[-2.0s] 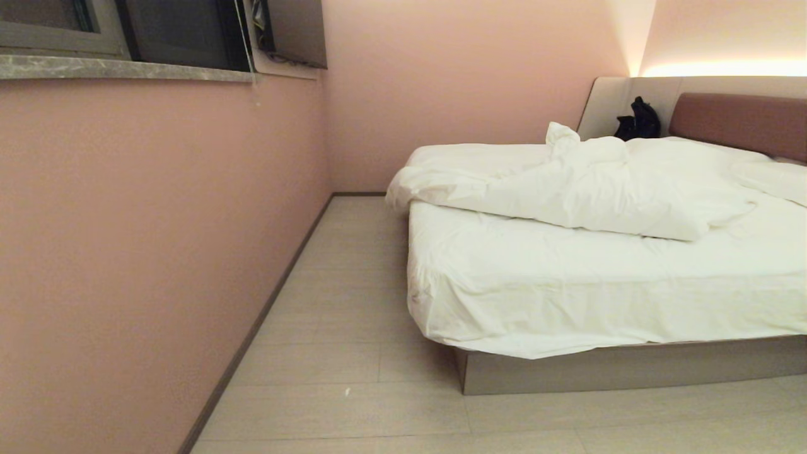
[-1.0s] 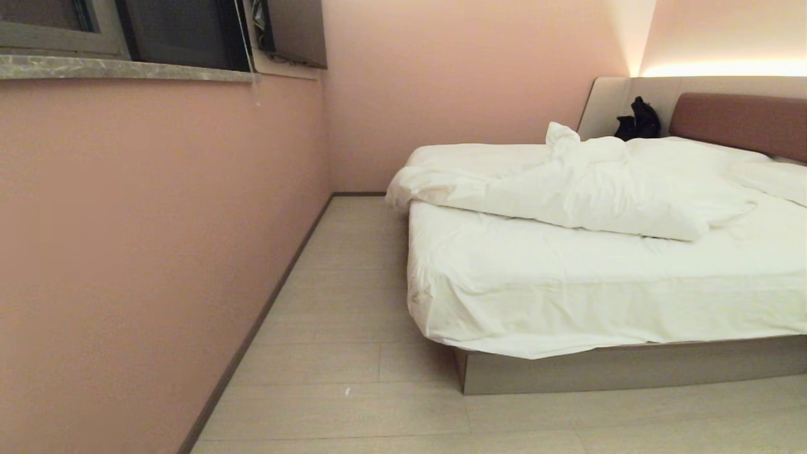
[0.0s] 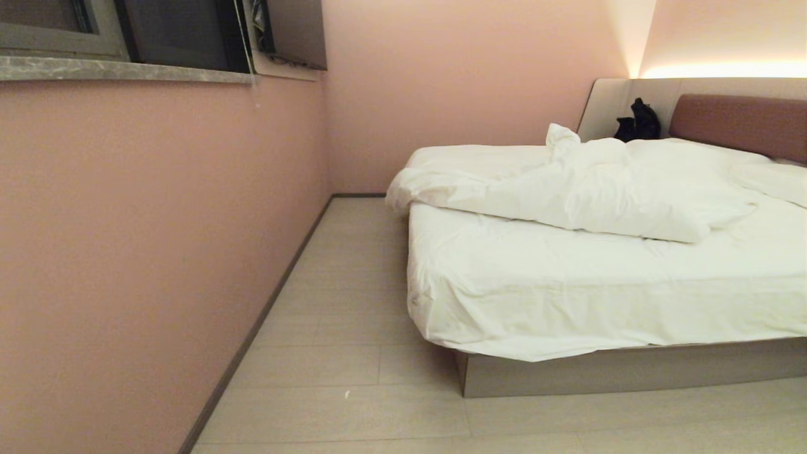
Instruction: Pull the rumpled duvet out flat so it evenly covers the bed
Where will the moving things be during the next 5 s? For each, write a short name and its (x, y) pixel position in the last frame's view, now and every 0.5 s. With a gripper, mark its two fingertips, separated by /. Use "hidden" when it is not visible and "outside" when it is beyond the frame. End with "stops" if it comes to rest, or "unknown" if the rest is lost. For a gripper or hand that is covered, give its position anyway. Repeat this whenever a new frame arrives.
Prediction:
white rumpled duvet: (585, 192) (604, 203) (624, 215) (641, 226) (647, 232) (643, 234) (637, 234) (619, 235) (584, 235) (551, 235) (518, 235)

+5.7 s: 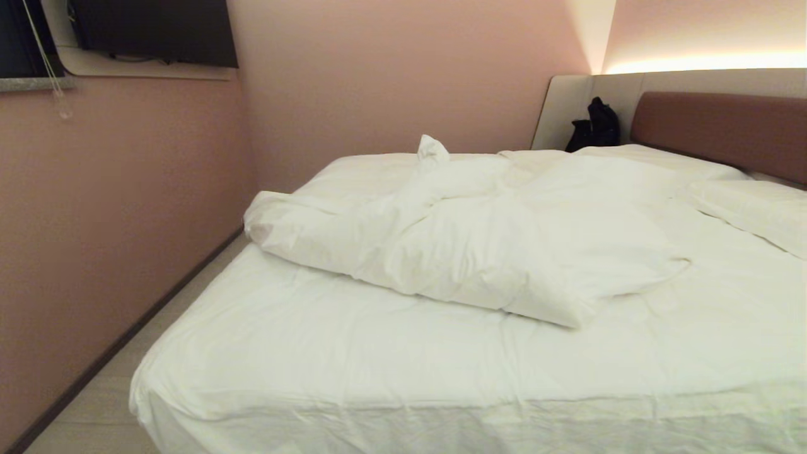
white rumpled duvet: (474, 235) (444, 235) (415, 235) (395, 235) stops
robot's left gripper: outside outside outside outside outside outside outside outside (131, 280)/(133, 280) (264, 229)/(266, 229) (337, 241)/(338, 241)

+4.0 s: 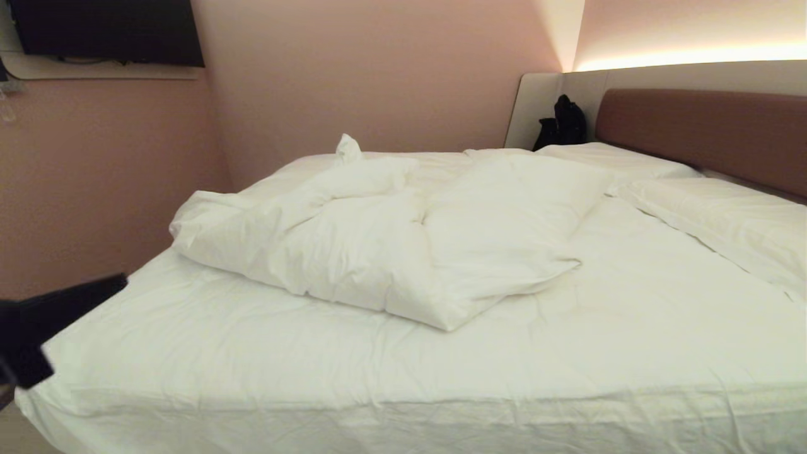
robot's left gripper: (131, 280)/(133, 280) (264, 229)/(266, 229) (337, 241)/(338, 241) (356, 244)/(357, 244) (365, 244)/(367, 244) (354, 241)/(377, 245) (350, 232)/(384, 237) (353, 236)/(390, 241) (358, 249)/(394, 255) (360, 260)/(393, 265) (371, 262)/(381, 263)

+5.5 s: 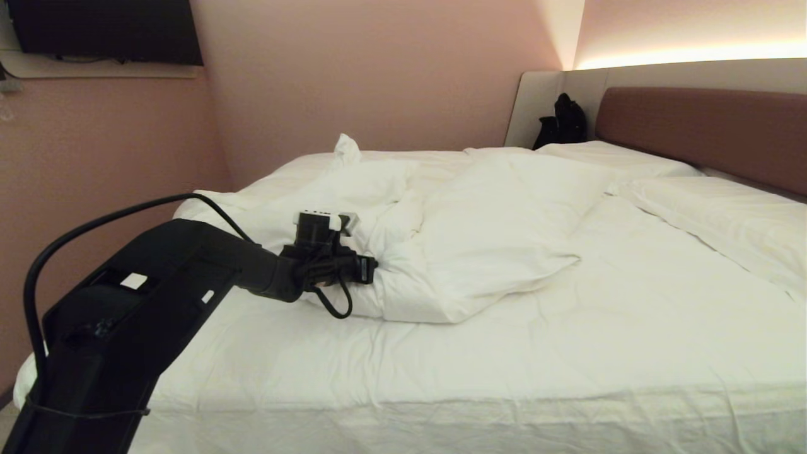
white rumpled duvet: (396, 233) (395, 235) (394, 235) (393, 243) (392, 253) stops
robot's left gripper: (375, 264)/(376, 264) (372, 269)/(374, 269) (361, 274)/(363, 275) (345, 335)/(347, 336) (350, 357)/(352, 357) (352, 363)/(356, 364) (336, 354)/(365, 362) (299, 318)/(345, 329) (261, 266)/(301, 273) (279, 170)/(281, 170) (339, 141)/(340, 141)

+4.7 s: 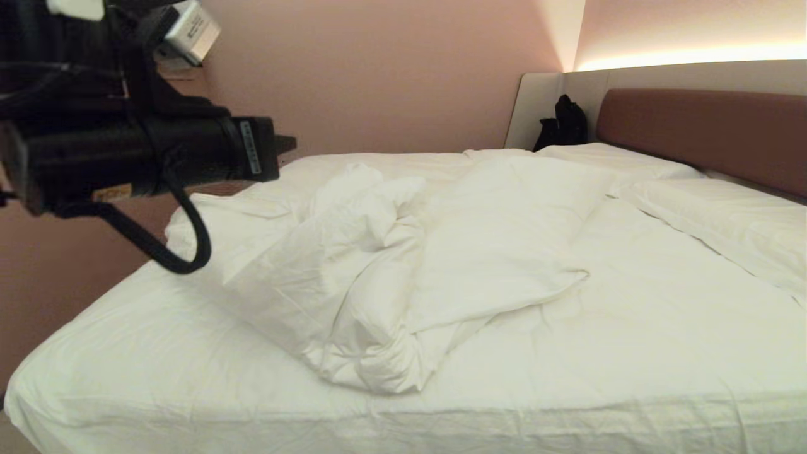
robot's left gripper: (295, 142)/(297, 142) (359, 153)/(361, 153) (384, 177)/(400, 179) (388, 177)/(428, 189) (392, 181)/(437, 206) (393, 194)/(438, 220) (371, 178)/(417, 203) (378, 176)/(425, 202) (370, 177)/(417, 202) (358, 179)/(404, 203) (365, 187)/(396, 204)

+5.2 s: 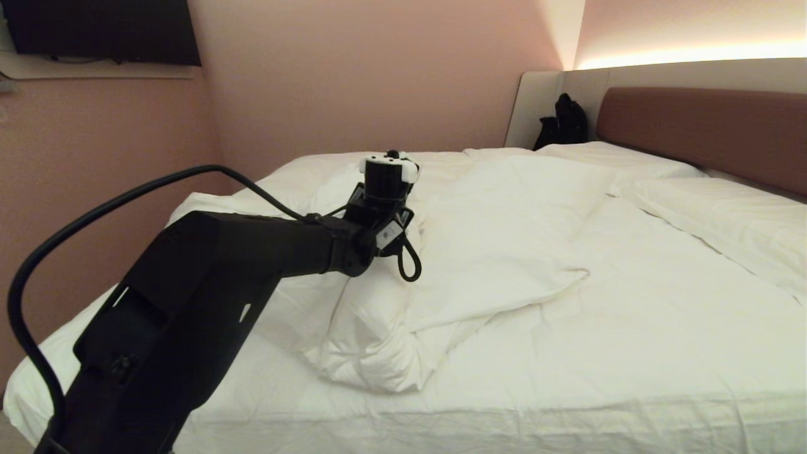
white rumpled duvet: (391, 259) (390, 259) (386, 261) (381, 263) (367, 278) (353, 294) (338, 309) (333, 314) stops
robot's left gripper: (369, 189)/(391, 200) (375, 191)/(378, 192) (359, 189)/(362, 190) (318, 196)/(321, 198) (236, 223)/(240, 225) (146, 274)/(152, 277) (77, 374)/(83, 376) (68, 432)/(74, 434) outside outside outside/(80, 405)

